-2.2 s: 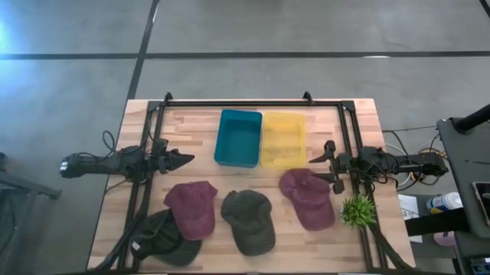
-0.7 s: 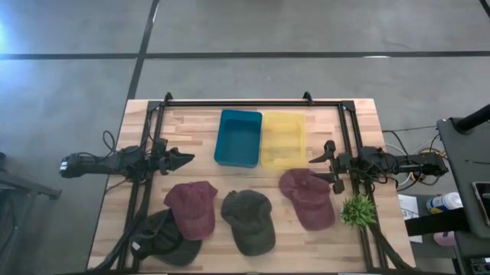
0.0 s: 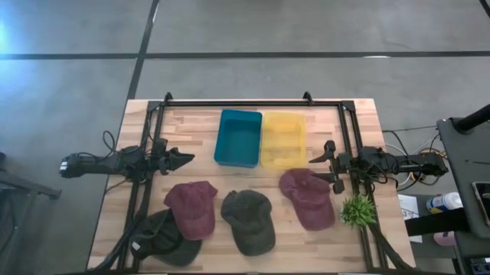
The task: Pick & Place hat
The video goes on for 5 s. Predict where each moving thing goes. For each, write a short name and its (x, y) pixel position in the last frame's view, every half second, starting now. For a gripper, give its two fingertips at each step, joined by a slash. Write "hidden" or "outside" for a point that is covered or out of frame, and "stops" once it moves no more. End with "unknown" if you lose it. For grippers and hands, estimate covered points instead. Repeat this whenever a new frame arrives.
robot's left gripper: (195, 158)/(194, 160) (193, 148)/(193, 150) (183, 133)/(182, 130) (183, 132)/(183, 131) (189, 140)/(189, 140) (192, 144)/(191, 144) (198, 136)/(197, 134) (238, 149)/(242, 150) (258, 158)/(262, 160) (262, 161)/(265, 165) (266, 163)/(268, 170)
robot's right gripper: (311, 175)/(308, 164) (311, 175)/(308, 164) (311, 175)/(308, 164) (311, 175)/(308, 164) (311, 175)/(308, 164) (310, 166)/(310, 155) (332, 150)/(327, 141) (337, 145)/(329, 141) (321, 154)/(315, 150) (304, 169)/(304, 169) (312, 174)/(317, 169)

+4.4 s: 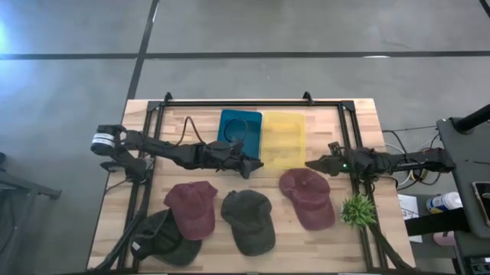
dark gray baseball cap: (249, 222) (249, 222) (249, 222) (249, 222) (249, 222) (249, 224) (248, 226) (247, 228) (249, 226) (253, 217) (260, 209)
robot's left gripper: (260, 161)/(264, 164) (268, 160)/(270, 166) (242, 200)/(242, 208) (227, 210)/(222, 218) (234, 211)/(230, 219) (234, 214)/(232, 222) (230, 227)/(228, 235) (233, 230)/(230, 238) (243, 234)/(240, 243) (230, 226)/(228, 236) (230, 184)/(231, 194)
robot's right gripper: (305, 166)/(304, 165) (309, 173)/(313, 169) (309, 192)/(310, 183) (286, 220)/(285, 209) (282, 249)/(280, 237) (279, 269)/(284, 258) (264, 264)/(272, 260) (257, 249)/(264, 246) (255, 243)/(256, 242) (274, 225)/(274, 225) (274, 209)/(274, 209)

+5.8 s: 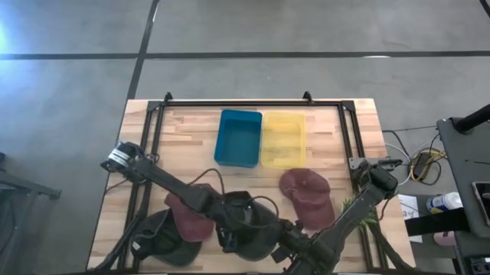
dark gray baseball cap: (248, 227) (248, 229) (249, 232) (248, 228) (248, 224) (247, 223) (245, 218) (244, 199) (255, 168) (274, 147) (281, 141)
robot's left gripper: (252, 228)/(251, 237) (230, 202)/(230, 212) (213, 193)/(214, 201) (237, 214)/(237, 223) (246, 219)/(245, 228) (242, 216)/(241, 226) (212, 191)/(213, 201) (204, 181)/(206, 192) (194, 167)/(198, 177) (206, 165)/(209, 174) (230, 169)/(230, 178)
robot's right gripper: (264, 216)/(263, 216) (264, 218)/(263, 218) (267, 224)/(267, 225) (263, 218)/(263, 218) (256, 213)/(256, 213) (256, 214)/(256, 214) (258, 209)/(258, 209) (259, 204)/(259, 203) (268, 176)/(269, 175) (270, 163)/(271, 163) (286, 148)/(287, 148)

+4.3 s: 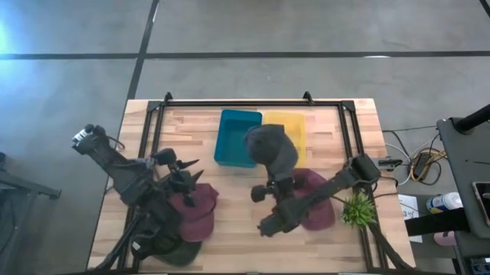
dark gray baseball cap: (272, 150) (279, 143) (285, 137) (289, 133) (290, 141) stops
yellow plastic bin: (283, 140) (283, 140) (283, 140) (284, 138) (293, 142) stops
robot's left gripper: (199, 160)/(204, 169) (219, 167)/(221, 177) (234, 152)/(235, 160) (235, 151)/(236, 159) (235, 152)/(237, 160) (238, 149)/(240, 157) (239, 148)/(240, 157) (239, 148)/(240, 157) (238, 149)/(240, 157) (241, 148)/(242, 156) (237, 144)/(239, 151)
robot's right gripper: (269, 169)/(270, 169) (280, 154)/(281, 154) (285, 145)/(286, 145) (281, 141)/(281, 141) (277, 150)/(279, 152) (277, 147)/(280, 150) (269, 152)/(277, 155) (284, 178)/(292, 170) (300, 170)/(301, 160) (296, 159)/(298, 150) (296, 149)/(297, 147)

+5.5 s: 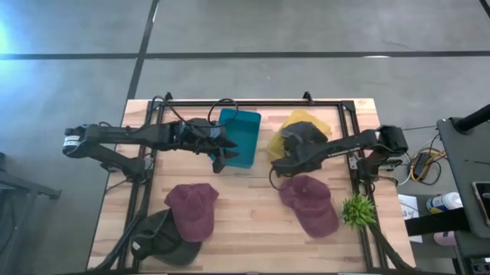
dark gray baseball cap: (303, 142) (303, 142) (300, 146) (296, 148) (294, 149) (295, 147) stops
robot's left gripper: (237, 145)/(239, 152) (237, 145)/(239, 153) (237, 148)/(239, 155) (235, 157)/(236, 164) (235, 160)/(236, 167) (234, 158)/(236, 165) (232, 166)/(233, 173) (239, 193)/(236, 202) (262, 200)/(262, 209) (267, 202)/(267, 211) (266, 202)/(266, 211)
robot's right gripper: (301, 143)/(301, 143) (304, 145)/(304, 145) (293, 153)/(299, 149) (281, 168)/(290, 161) (283, 155)/(292, 151) (295, 149)/(304, 146) (285, 174)/(290, 164) (302, 220)/(302, 208) (329, 243)/(325, 233) (329, 233)/(328, 224) (320, 227)/(320, 220)

